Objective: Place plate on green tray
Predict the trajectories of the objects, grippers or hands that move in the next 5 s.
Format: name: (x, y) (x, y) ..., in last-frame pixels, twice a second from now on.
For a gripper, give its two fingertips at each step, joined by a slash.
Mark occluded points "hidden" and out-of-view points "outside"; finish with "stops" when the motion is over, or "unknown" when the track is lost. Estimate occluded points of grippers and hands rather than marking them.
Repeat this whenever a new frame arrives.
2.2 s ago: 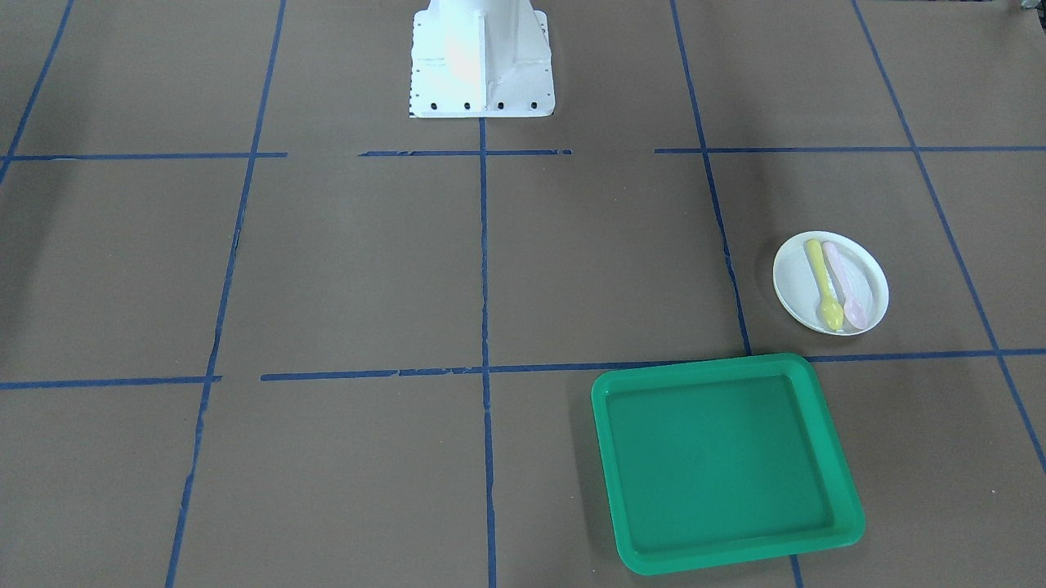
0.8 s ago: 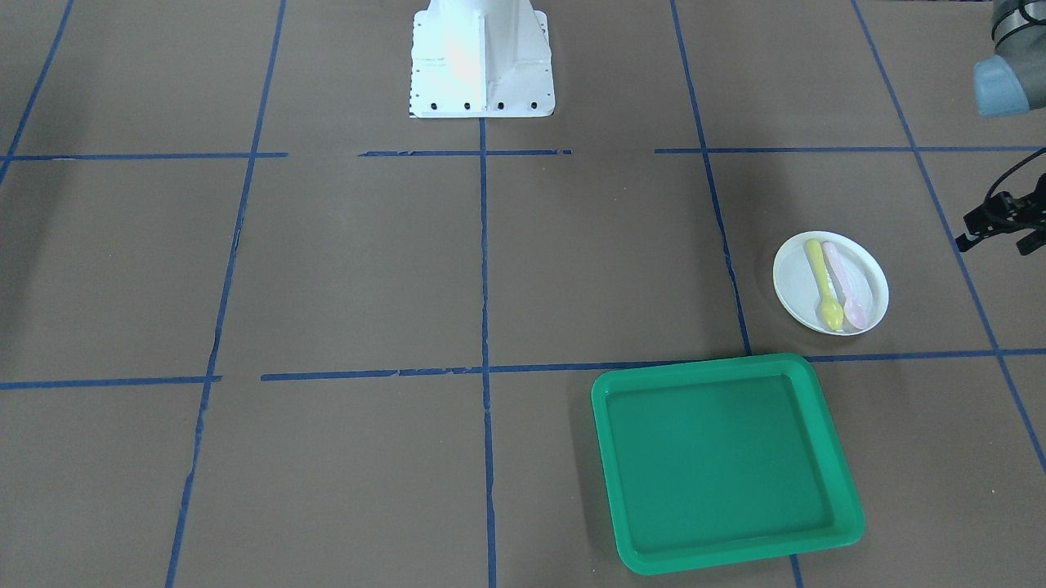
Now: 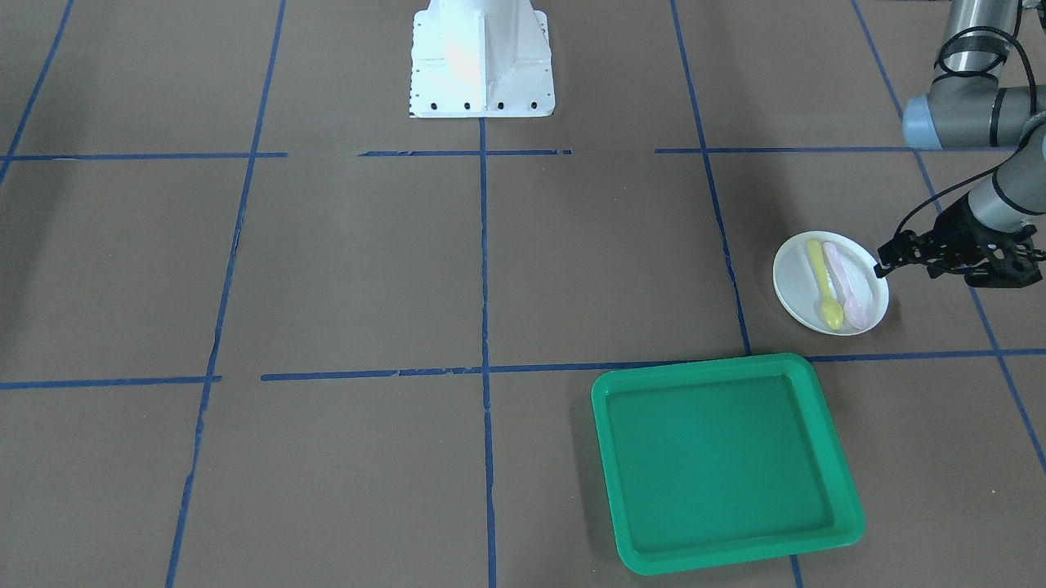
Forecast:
white plate: (830, 283) (830, 283) (830, 283) (830, 283) (830, 283) (830, 283) (834, 273) (840, 260) (843, 262) (831, 288) (800, 347)
yellow spoon: (825, 287) (825, 287) (825, 287) (825, 287) (825, 287) (825, 287) (827, 278) (829, 264) (829, 268) (817, 296) (788, 355)
pink spoon: (845, 286) (845, 286) (845, 286) (845, 286) (845, 286) (845, 286) (848, 276) (853, 263) (856, 265) (846, 290) (816, 346)
robot's left gripper: (928, 273)/(879, 273) (905, 280)/(865, 279) (899, 283)/(868, 282) (897, 283)/(868, 282) (894, 283)/(867, 282) (885, 281)/(860, 280) (875, 277)/(871, 277) (894, 262)/(892, 262) (909, 248)/(907, 248) (890, 267)/(888, 267) (858, 311)/(857, 311)

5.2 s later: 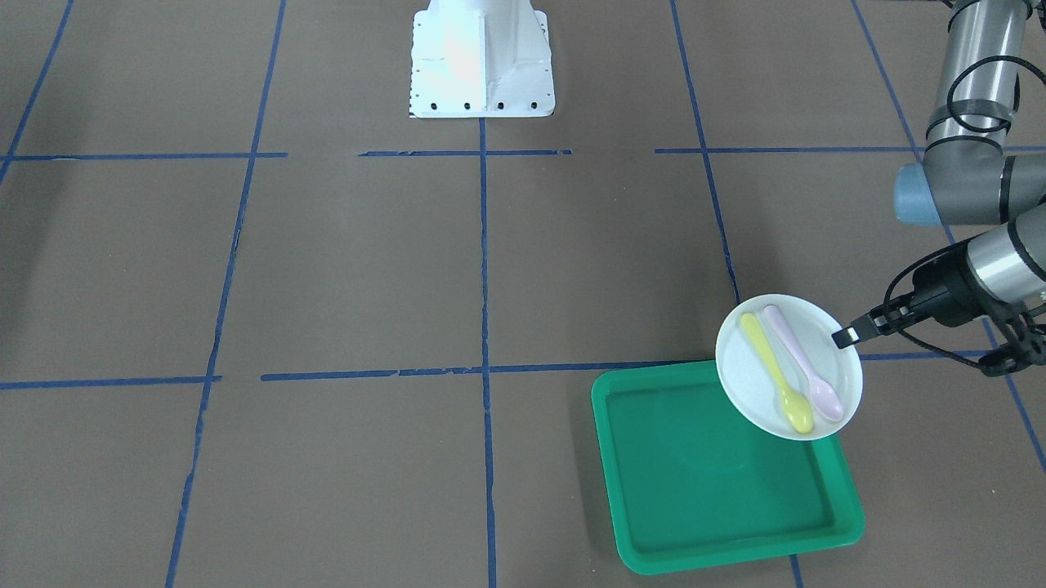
white plate: (789, 367) (757, 411) (733, 443) (724, 448) stops
yellow spoon: (778, 376) (748, 420) (723, 451) (712, 456) stops
pink spoon: (806, 366) (774, 408) (748, 439) (737, 446) (731, 451) stops
robot's left gripper: (841, 338)/(840, 338) (800, 398)/(799, 399) (778, 407)/(777, 408) (775, 409)/(773, 411) (798, 401)/(769, 423) (809, 377)/(774, 391) (866, 342)/(816, 338) (964, 327)/(891, 308) outside/(985, 273) outside outside

